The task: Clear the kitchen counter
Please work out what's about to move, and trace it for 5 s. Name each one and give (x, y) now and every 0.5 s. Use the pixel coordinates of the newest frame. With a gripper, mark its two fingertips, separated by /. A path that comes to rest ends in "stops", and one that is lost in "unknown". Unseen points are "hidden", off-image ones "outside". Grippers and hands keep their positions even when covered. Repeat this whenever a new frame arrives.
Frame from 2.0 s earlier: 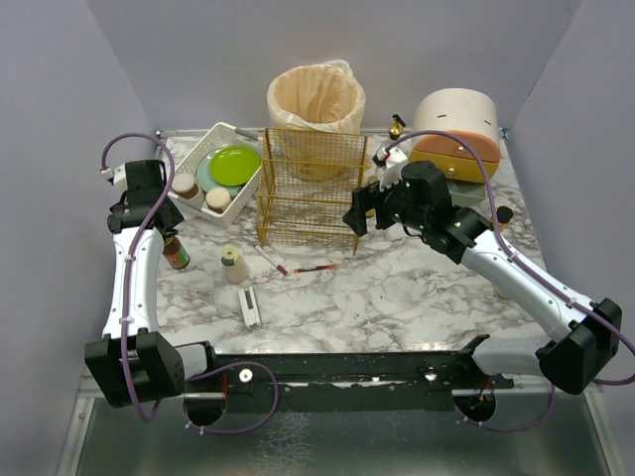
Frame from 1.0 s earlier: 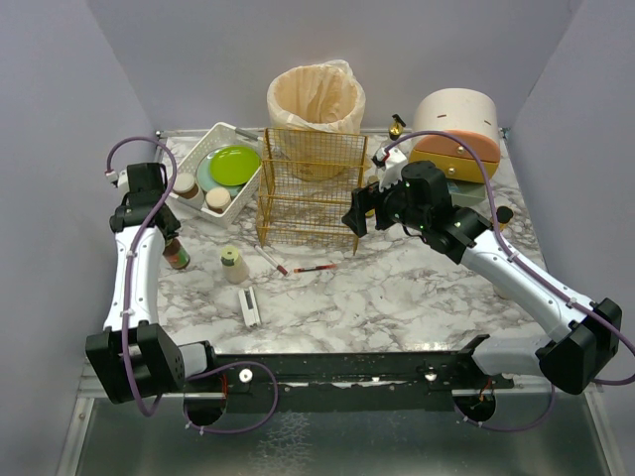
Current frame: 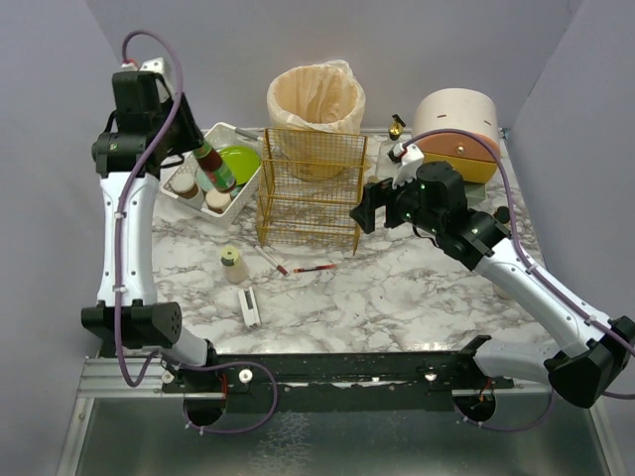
red sauce bottle with green label: (211, 164) (258, 137) (272, 133) (282, 131) (283, 145) (285, 162) (287, 169) stops
robot's left gripper: (187, 137)/(201, 134) (233, 105)/(247, 103) (258, 101)/(271, 100) (271, 98)/(284, 97) (268, 111)/(280, 112) (276, 137)/(288, 139) (277, 144)/(289, 146) (279, 149)/(290, 152) (275, 147)/(295, 151) (269, 126)/(296, 129) (248, 110)/(284, 112)
robot's right gripper: (351, 212)/(382, 198) (356, 210)/(388, 197) (356, 209)/(388, 197) (357, 210)/(389, 198) (357, 211)/(389, 199) (356, 213)/(388, 201) (356, 213)/(388, 201) (356, 213)/(388, 201) (357, 212)/(389, 200) (360, 209)/(393, 198) (363, 181)/(399, 172)

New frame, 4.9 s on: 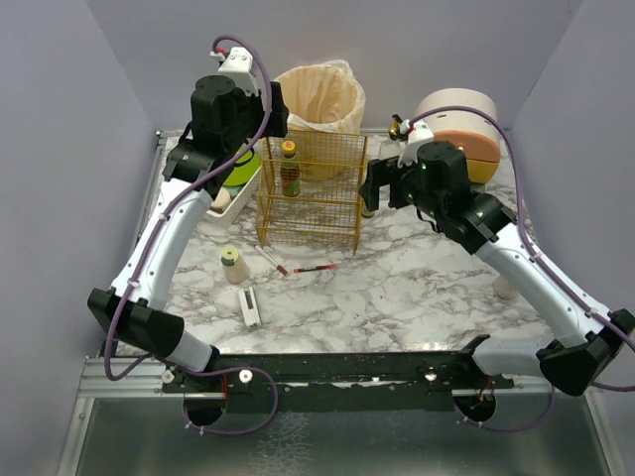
clear glass bottle with gold spout: (389, 160) (389, 160) (389, 160) (389, 160) (389, 160) (389, 160) (393, 157) (402, 126) (385, 105) (360, 109) (350, 118)
robot's left gripper: (251, 107)/(287, 110) (244, 142)/(281, 144) (234, 146)/(273, 148) (233, 151)/(271, 153) (233, 156)/(271, 158) (233, 156)/(271, 158) (233, 156)/(271, 158) (233, 156)/(271, 158) (231, 161)/(270, 161) (227, 168)/(266, 166) (228, 171)/(267, 169)
robot's right gripper: (362, 188)/(397, 177) (393, 155)/(431, 154) (386, 147)/(418, 146) (380, 140)/(409, 139) (379, 145)/(409, 145) (378, 153)/(403, 152) (382, 157)/(403, 156) (402, 116)/(427, 116) (369, 86)/(396, 87) (349, 97)/(374, 100) (343, 99)/(367, 102)

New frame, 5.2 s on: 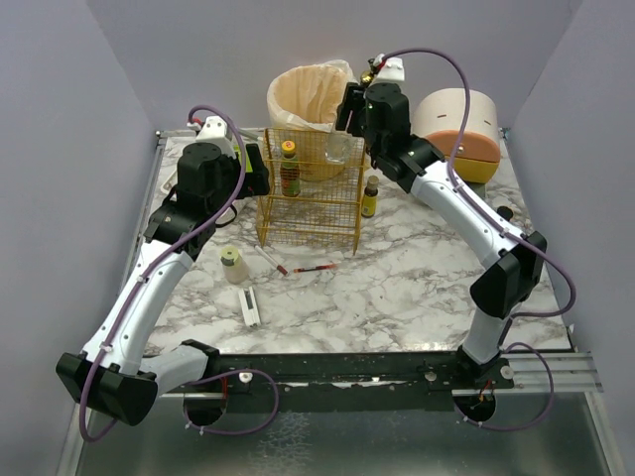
clear glass bottle with gold spout: (348, 121) (343, 144) (339, 158) stops
slim black-capped bottle with orange band: (492, 229) (492, 229) (492, 229) (492, 229) (492, 229) (492, 229) (492, 229) (492, 229) (491, 228) (485, 220) (448, 187)
robot's right gripper: (340, 107)/(364, 109) (336, 134)/(359, 134) (334, 147)/(356, 146) (332, 152)/(355, 151) (332, 135)/(363, 135) (410, 143)/(445, 146) (501, 180)/(533, 199) (488, 199)/(517, 217) (493, 207)/(509, 218) (490, 206)/(506, 214) (454, 167)/(471, 172)

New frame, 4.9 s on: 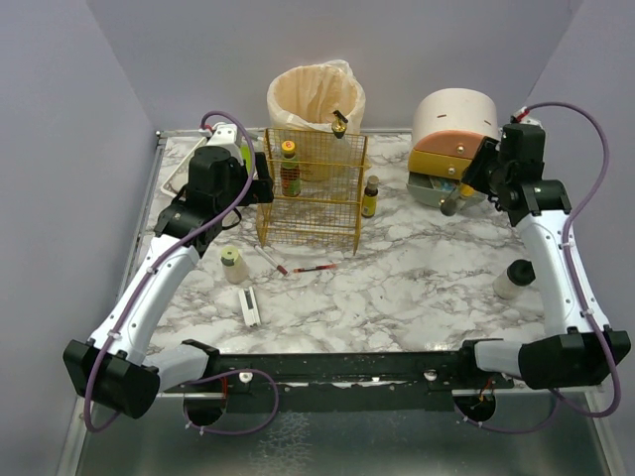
slim black-capped bottle with orange band: (463, 192) (387, 163) (334, 151) (316, 151) (314, 152) (312, 153) (312, 157) (314, 164) (316, 169) stops
robot's left gripper: (234, 182)/(271, 181) (234, 183)/(271, 181) (233, 183)/(271, 181) (229, 182)/(267, 180) (227, 186)/(265, 184) (227, 191)/(265, 189) (228, 192)/(266, 190) (228, 192)/(266, 190) (228, 194)/(266, 192) (228, 196)/(265, 194) (219, 211)/(256, 205)
robot's right gripper: (466, 173)/(483, 179) (393, 141)/(411, 143) (317, 129)/(335, 126) (308, 113)/(326, 110) (302, 114)/(320, 109) (297, 129)/(314, 125) (307, 139)/(324, 137) (306, 152)/(321, 149) (303, 152)/(323, 149) (299, 140)/(324, 136) (300, 123)/(326, 115)

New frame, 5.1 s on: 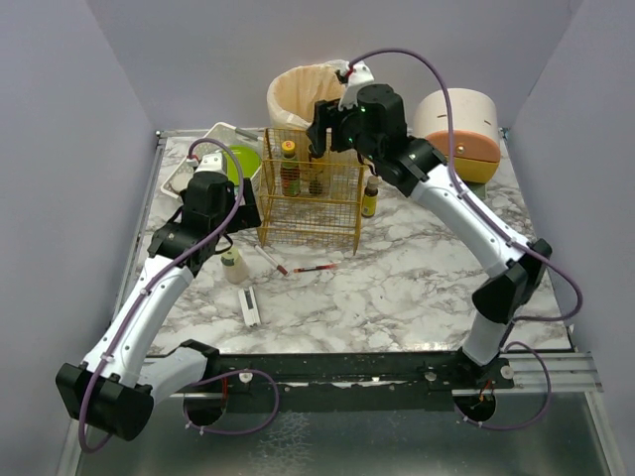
small bottle with yellow label: (370, 197) (370, 197) (370, 197) (370, 197) (371, 197) (382, 184) (376, 177) (354, 179) (342, 184) (338, 197) (340, 203)
robot's right gripper: (308, 130)/(335, 122) (385, 167)/(410, 163) (374, 188)/(397, 182) (367, 180)/(386, 172) (368, 184)/(378, 179) (384, 173)/(394, 169) (365, 156)/(377, 150) (348, 162)/(359, 157) (337, 166)/(348, 162) (332, 183)/(343, 179) (333, 189)/(344, 185)

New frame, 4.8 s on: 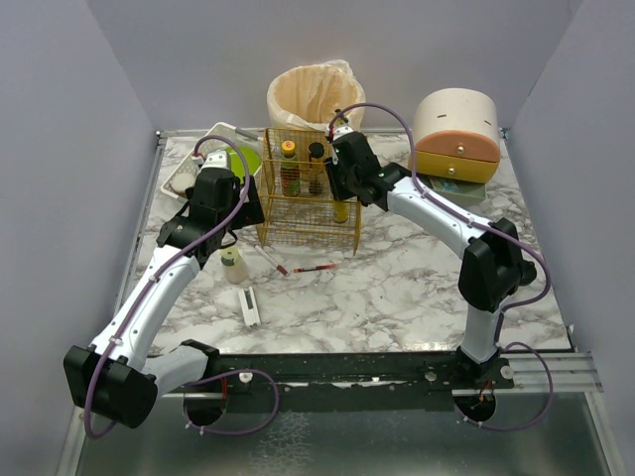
cream shaker with pale yellow lid: (234, 265) (234, 265) (234, 265) (234, 265) (234, 265) (234, 265) (234, 265) (232, 231) (253, 210) (274, 191) (283, 190)
robot's left gripper: (221, 214)/(257, 208) (220, 214)/(256, 207) (212, 238)/(248, 226) (209, 264)/(244, 251) (212, 264)/(243, 252) (217, 261)/(239, 252) (219, 259)/(237, 252) (214, 228)/(233, 220) (233, 207)/(251, 202) (256, 185)/(274, 182) (265, 178)/(283, 176)
robot's right gripper: (333, 189)/(343, 185) (329, 189)/(346, 183) (317, 178)/(337, 169) (326, 181)/(347, 169) (330, 183)/(350, 172) (331, 184)/(352, 173) (335, 179)/(356, 168) (349, 166)/(373, 157) (363, 164)/(388, 157) (378, 167)/(403, 164) (400, 169)/(424, 170)

